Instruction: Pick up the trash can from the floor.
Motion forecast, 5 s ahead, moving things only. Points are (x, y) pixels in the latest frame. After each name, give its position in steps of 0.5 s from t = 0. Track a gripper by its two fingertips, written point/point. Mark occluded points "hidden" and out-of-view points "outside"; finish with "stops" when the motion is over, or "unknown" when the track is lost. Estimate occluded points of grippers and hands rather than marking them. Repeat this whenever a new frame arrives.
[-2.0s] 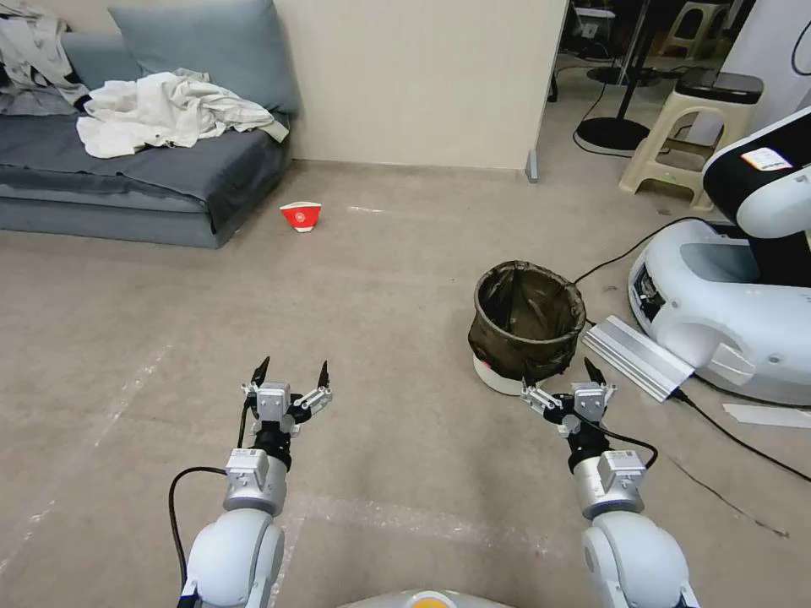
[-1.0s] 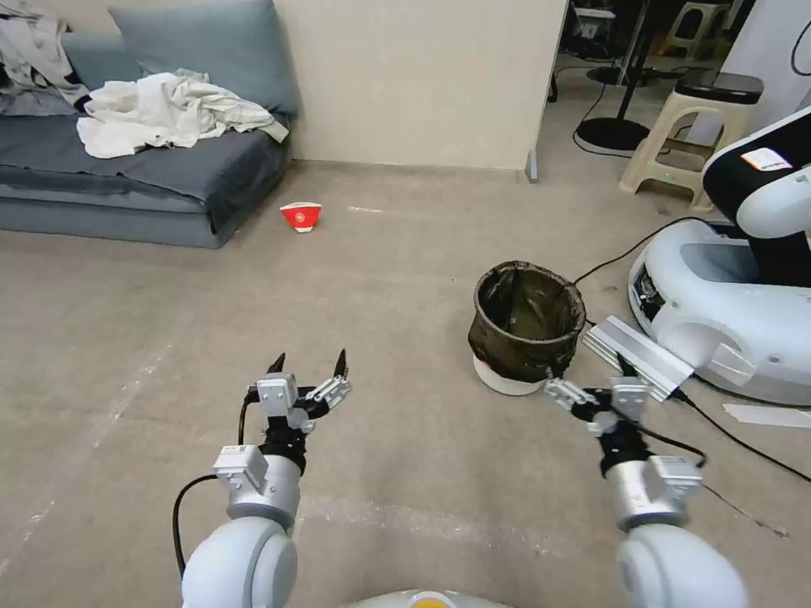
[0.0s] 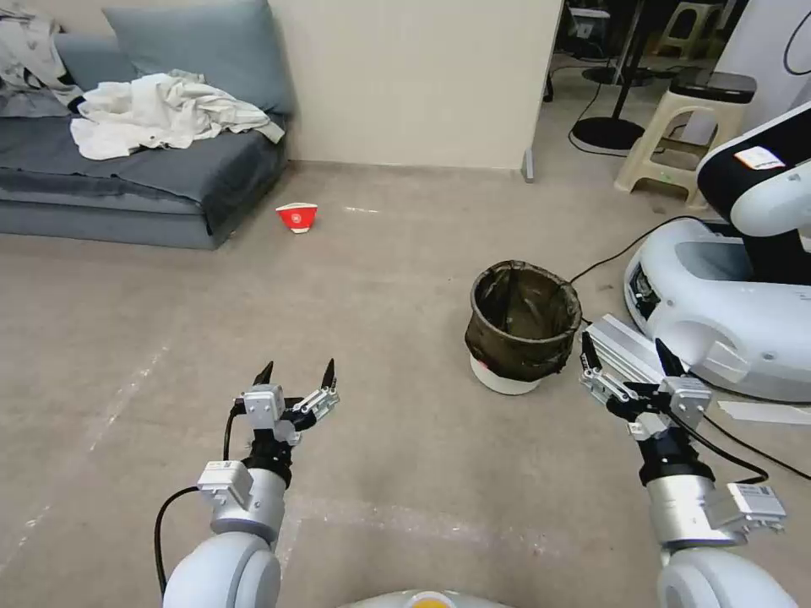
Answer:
trash can with dark liner: (522, 327) (475, 320) (464, 318) (464, 321) (467, 339) (471, 360) (474, 385) (475, 393) stops
robot's left gripper: (274, 364)/(334, 360) (274, 365)/(335, 361) (273, 365)/(333, 360) (274, 366)/(334, 361) (274, 365)/(334, 360) (274, 365)/(335, 360) (276, 364)/(337, 360) (287, 357)/(345, 355) (330, 349)/(381, 349) (371, 366)/(419, 371) (376, 363)/(425, 366)
robot's right gripper: (659, 335)/(586, 329) (659, 335)/(587, 329) (661, 334)/(588, 328) (660, 335)/(588, 329) (662, 334)/(589, 328) (664, 334)/(590, 327) (665, 334)/(591, 328) (665, 336)/(591, 331) (668, 339)/(592, 332) (668, 342)/(593, 334) (675, 345)/(599, 336)

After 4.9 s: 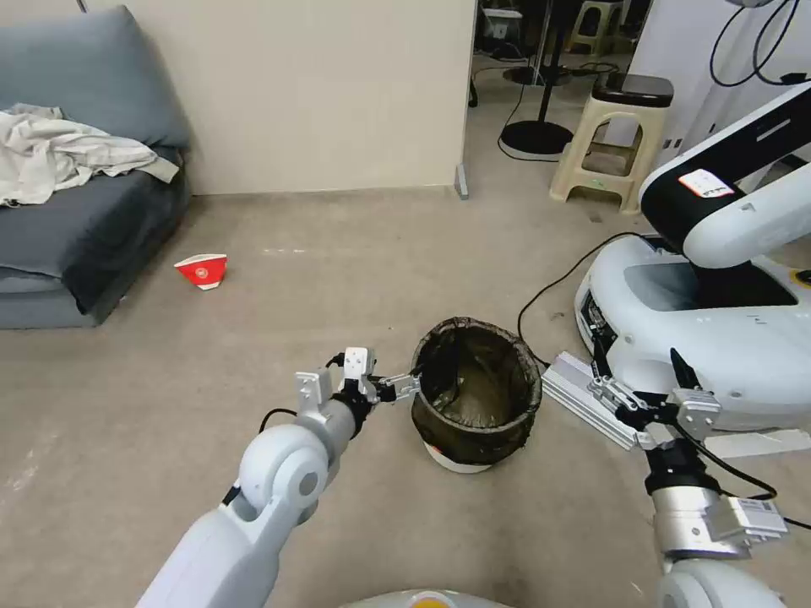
trash can with dark liner: (475, 394) (475, 394) (475, 394) (475, 394) (475, 394) (475, 394) (473, 394) (476, 396) (472, 394) (480, 373) (474, 357)
robot's left gripper: (377, 363)/(425, 367) (379, 354)/(428, 357) (392, 351)/(439, 355) (387, 354)/(433, 359) (392, 358)/(437, 363) (393, 364)/(434, 368) (404, 372)/(420, 373) (418, 379)/(419, 380) (418, 371)/(418, 371) (422, 346)/(422, 346) (417, 328)/(418, 328)

